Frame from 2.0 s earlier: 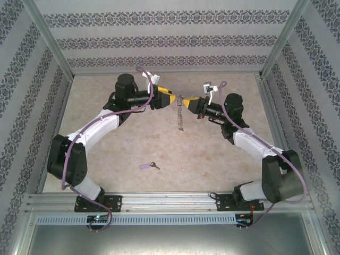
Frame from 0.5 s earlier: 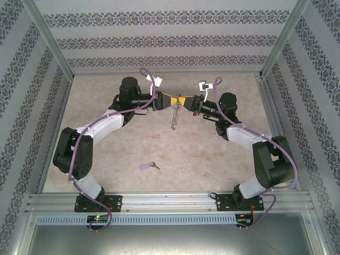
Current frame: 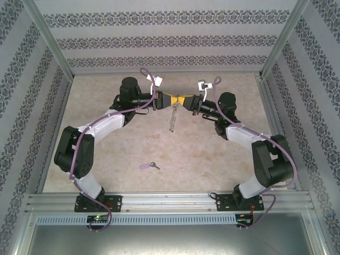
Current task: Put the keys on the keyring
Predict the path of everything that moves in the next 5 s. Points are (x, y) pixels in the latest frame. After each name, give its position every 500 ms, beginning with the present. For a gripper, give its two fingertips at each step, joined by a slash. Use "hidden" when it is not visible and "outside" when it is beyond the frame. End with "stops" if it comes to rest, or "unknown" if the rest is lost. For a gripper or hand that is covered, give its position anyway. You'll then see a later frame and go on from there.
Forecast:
large metal keyring with small rings: (175, 113) (176, 115) (175, 117) (173, 120) (174, 122) (174, 121) (174, 121) (175, 122) (175, 123) (174, 124) (174, 126)
robot's left gripper: (176, 99)/(176, 100) (176, 98)/(177, 99) (176, 101)/(176, 101) (173, 106)/(173, 106) (172, 107)/(172, 108) (174, 106)/(174, 106) (175, 110)/(175, 110) stops
robot's right gripper: (179, 98)/(179, 98) (179, 98)/(179, 98) (179, 98)/(180, 97) (191, 95)/(193, 95) (187, 108)/(189, 107) (183, 111)/(184, 110) (178, 109)/(180, 107) (177, 110)/(178, 108) (179, 110)/(180, 108) (177, 111)/(178, 110) (177, 110)/(177, 109)

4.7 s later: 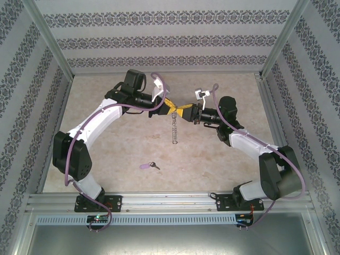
large metal keyring with small rings: (174, 125) (174, 126) (174, 125) (174, 122) (175, 122) (175, 121) (176, 121) (178, 119) (179, 117) (177, 120) (179, 117)
robot's left gripper: (175, 109)/(175, 109) (175, 111)/(175, 111) (175, 110)/(175, 110) (175, 108)/(176, 110) (170, 97)/(173, 103) (172, 102)/(176, 106) (175, 100)/(177, 103) (176, 101)/(177, 104) (178, 104)/(179, 106) stops
robot's right gripper: (177, 111)/(178, 109) (177, 110)/(177, 110) (176, 111)/(177, 110) (177, 111)/(177, 111) (179, 109)/(179, 109) (180, 106)/(180, 106) (181, 105)/(181, 105) stops

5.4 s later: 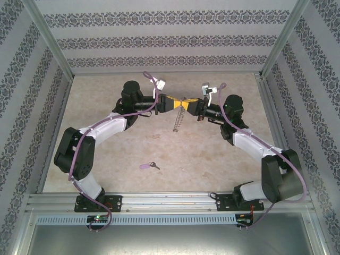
large metal keyring with small rings: (180, 115) (178, 119) (178, 122) (179, 121) (177, 120) (177, 121) (178, 123) (180, 122) stops
robot's left gripper: (180, 103)/(180, 103) (180, 107)/(180, 107) (176, 107)/(176, 108) (175, 108)/(175, 108) (176, 107)/(176, 107) (177, 108)/(177, 108) (178, 109)/(178, 109) (179, 108)/(179, 108) stops
robot's right gripper: (183, 103)/(183, 103) (193, 101)/(195, 99) (193, 109)/(195, 108) (183, 115)/(185, 114) (181, 113)/(183, 112) (182, 109)/(184, 108) (183, 104)/(184, 104) (191, 108)/(192, 108) (186, 115)/(187, 113) (184, 111)/(185, 109) (183, 109)/(185, 107)

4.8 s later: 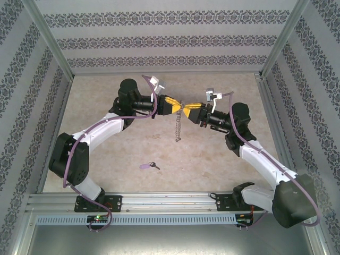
large metal keyring with small rings: (179, 121) (181, 122) (180, 124) (183, 120) (184, 117) (182, 114) (181, 111) (182, 111) (182, 112) (181, 114) (180, 117)
robot's left gripper: (180, 107)/(180, 107) (180, 107)/(180, 107) (180, 107)/(180, 107) (174, 98)/(176, 105) (173, 98)/(176, 103) (177, 95)/(179, 98) (179, 94)/(180, 96) (179, 94)/(180, 96) (181, 95)/(181, 96) (182, 97)/(182, 97) (179, 108)/(179, 109)
robot's right gripper: (184, 109)/(185, 107) (182, 107)/(183, 105) (182, 107)/(182, 107) (185, 104)/(186, 104) (187, 99)/(187, 98) (186, 96)/(186, 96) (185, 95)/(185, 94) (184, 94)/(184, 94) (184, 94)/(184, 94) (186, 93)/(187, 92) (196, 94)/(197, 92)

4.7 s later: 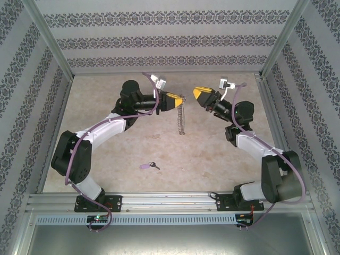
large metal keyring with small rings: (181, 115) (179, 119) (177, 123) (176, 126) (176, 126) (175, 126) (176, 128) (175, 127) (176, 123) (178, 120) (178, 121)
robot's left gripper: (182, 101)/(182, 101) (178, 111)/(178, 111) (177, 112)/(177, 112) (177, 113)/(177, 113) (177, 114)/(177, 114) (177, 114)/(177, 114) (177, 114)/(177, 115) (176, 114)/(176, 114) (175, 112)/(175, 116) (178, 110)/(178, 113) (178, 100)/(178, 102)
robot's right gripper: (194, 90)/(195, 89) (192, 99)/(194, 97) (183, 110)/(185, 109) (183, 114)/(184, 112) (185, 116)/(186, 113) (179, 116)/(180, 114) (177, 114)/(178, 112) (177, 113)/(177, 113) (181, 109)/(181, 109) stops

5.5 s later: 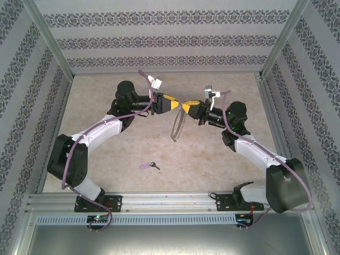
large metal keyring with small rings: (179, 122) (179, 120) (180, 120) (180, 119) (179, 120) (181, 121) (183, 122) (177, 121) (171, 120) (165, 115) (154, 108)
robot's left gripper: (178, 102)/(178, 104) (180, 105)/(180, 106) (180, 106)/(181, 107) (181, 106)/(181, 107) (181, 106)/(181, 107) (182, 106)/(182, 106) (181, 111)/(181, 111) (174, 111)/(174, 112) (170, 109)/(170, 109) (162, 103)/(162, 103) (145, 95)/(145, 95)
robot's right gripper: (183, 105)/(183, 105) (183, 105)/(183, 104) (183, 104)/(183, 104) (184, 103)/(184, 103) (184, 103)/(185, 103) (185, 102)/(186, 102) (199, 102)/(202, 100) (196, 119)/(199, 119) (182, 133)/(186, 132) (170, 153)/(176, 151) (151, 161)/(157, 159)

